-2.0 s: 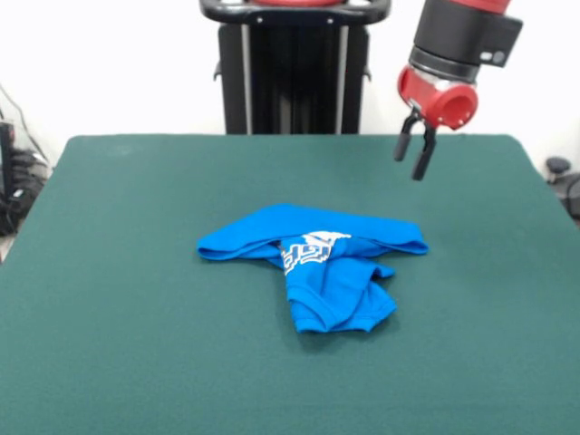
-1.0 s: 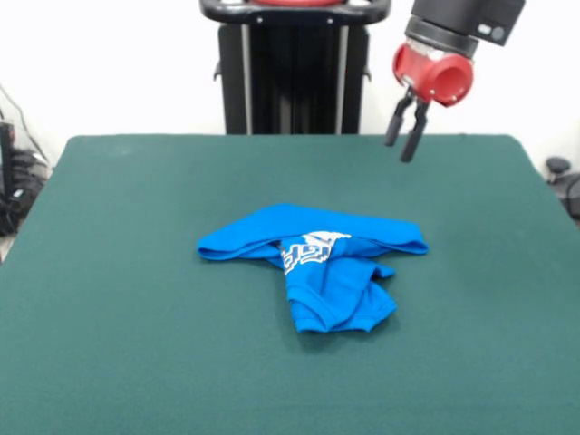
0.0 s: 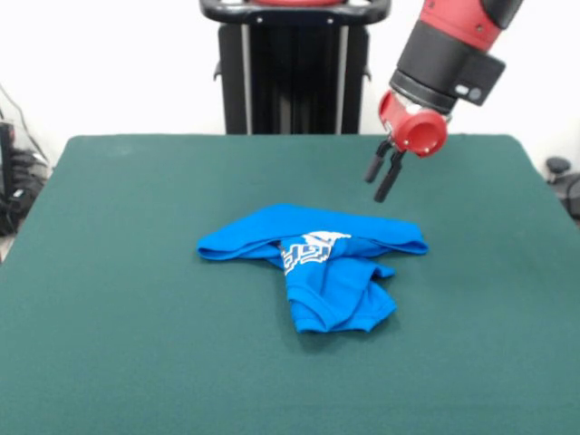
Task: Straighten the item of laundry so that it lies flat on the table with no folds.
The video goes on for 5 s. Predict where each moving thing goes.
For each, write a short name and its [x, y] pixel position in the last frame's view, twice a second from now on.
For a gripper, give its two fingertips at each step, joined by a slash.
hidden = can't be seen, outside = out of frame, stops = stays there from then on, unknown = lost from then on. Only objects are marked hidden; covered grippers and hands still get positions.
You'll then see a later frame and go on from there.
gripper: [370, 195]/[364, 181] [364, 197]/[359, 183] [378, 203]/[372, 188] [385, 210]/[378, 195] [393, 211]/[385, 196] [416, 211]/[405, 197] [423, 212]/[411, 198] [420, 212]/[408, 199] [414, 214]/[402, 200] [391, 216]/[382, 202] [382, 224]/[374, 209]

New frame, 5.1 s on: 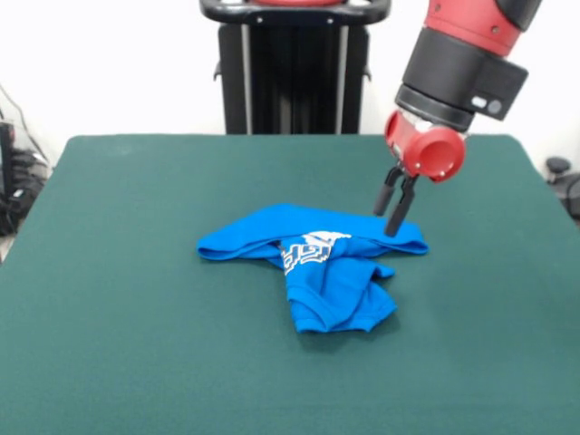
gripper: [380, 229]/[372, 213] [374, 236]/[367, 220] [377, 236]/[370, 220] [387, 236]/[380, 221] [387, 244]/[381, 230] [394, 262]/[387, 249] [406, 260]/[398, 248] [430, 244]/[420, 230] [417, 246]/[409, 230] [407, 251]/[400, 235] [396, 247]/[389, 230]

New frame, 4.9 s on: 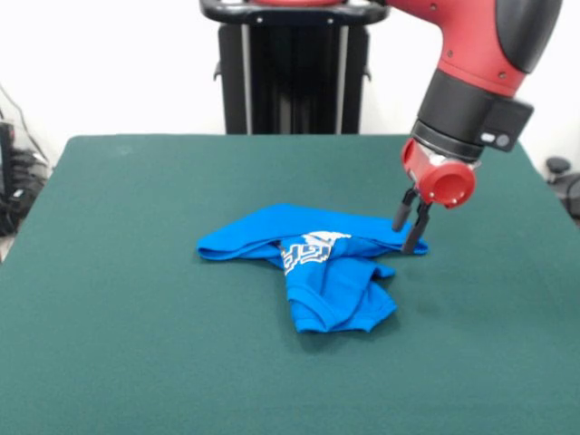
gripper: [399, 249]/[392, 233] [367, 227]/[363, 211] [355, 220]/[354, 204] [359, 220]/[357, 204] [368, 226]/[365, 210] [376, 233]/[371, 218] [376, 233]/[370, 218] [377, 234]/[371, 219] [383, 233]/[377, 218] [404, 228]/[396, 213] [396, 229]/[388, 215]

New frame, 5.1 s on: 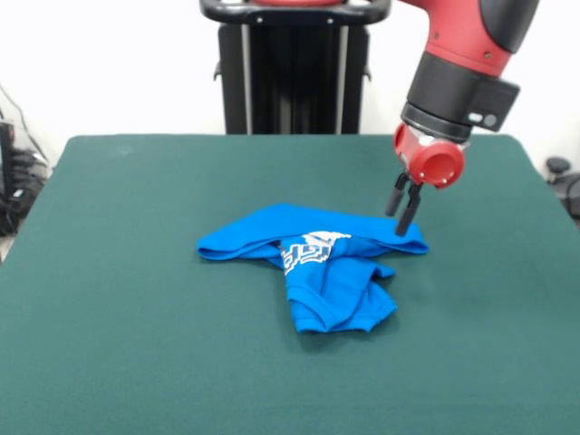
gripper: [392, 230]/[385, 215] [392, 233]/[385, 218] [395, 235]/[388, 219] [392, 239]/[385, 223] [383, 243]/[377, 227] [381, 243]/[376, 227] [387, 244]/[380, 228] [407, 257]/[397, 240] [402, 261]/[393, 244] [388, 266]/[381, 249] [381, 262]/[378, 256]

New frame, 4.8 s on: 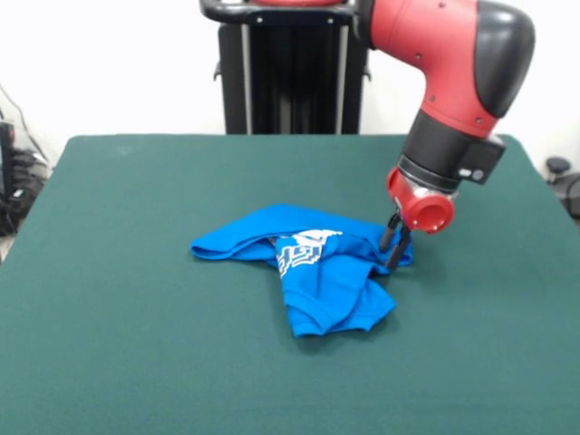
blue printed T-shirt: [314, 261] [314, 261] [314, 261] [314, 261] [317, 260] [324, 257] [331, 246] [334, 222] [349, 174] [381, 108] [380, 99]
gripper: [382, 268]/[376, 252] [382, 257]/[382, 257] [385, 256]/[385, 256] [384, 255]/[384, 255] [395, 230]/[395, 230] [405, 206]/[405, 206] [401, 177]/[401, 177] [371, 88]/[371, 88] outside outside outside

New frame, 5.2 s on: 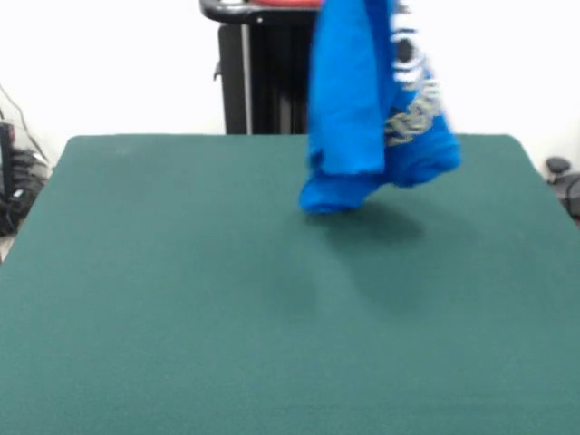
blue printed T-shirt: [373, 106] [184, 123] [206, 131] [272, 138] [283, 140] [290, 140] [292, 143] [297, 142] [301, 141] stops

